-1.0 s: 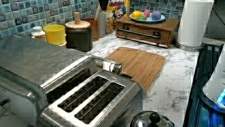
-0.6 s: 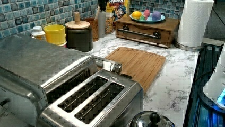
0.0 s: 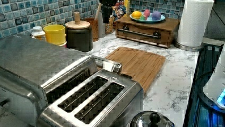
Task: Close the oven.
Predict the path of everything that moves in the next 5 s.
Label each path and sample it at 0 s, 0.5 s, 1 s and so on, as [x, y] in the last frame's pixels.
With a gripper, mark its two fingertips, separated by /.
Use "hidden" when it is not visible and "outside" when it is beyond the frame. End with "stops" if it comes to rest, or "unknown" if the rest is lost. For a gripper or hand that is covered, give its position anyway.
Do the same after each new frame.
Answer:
stainless steel toaster oven door: [84, 69] [84, 69] [84, 69] [84, 69] [84, 69] [84, 69] [84, 69] [83, 67] [81, 63] [75, 60] [68, 59]
black robot gripper: [105, 23]/[107, 22] [112, 32]/[114, 32] [109, 46]/[111, 45] [106, 54]/[108, 53] [103, 62]/[105, 61] [100, 66]/[102, 65] [102, 66]/[104, 65] [101, 63]/[103, 62] [95, 54]/[97, 53] [81, 50]/[84, 49] [68, 50]/[71, 49]

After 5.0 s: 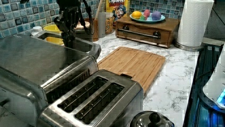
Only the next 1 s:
black robot gripper: [68, 50]/[71, 49] [69, 46]/[71, 45] [81, 30]/[84, 29]

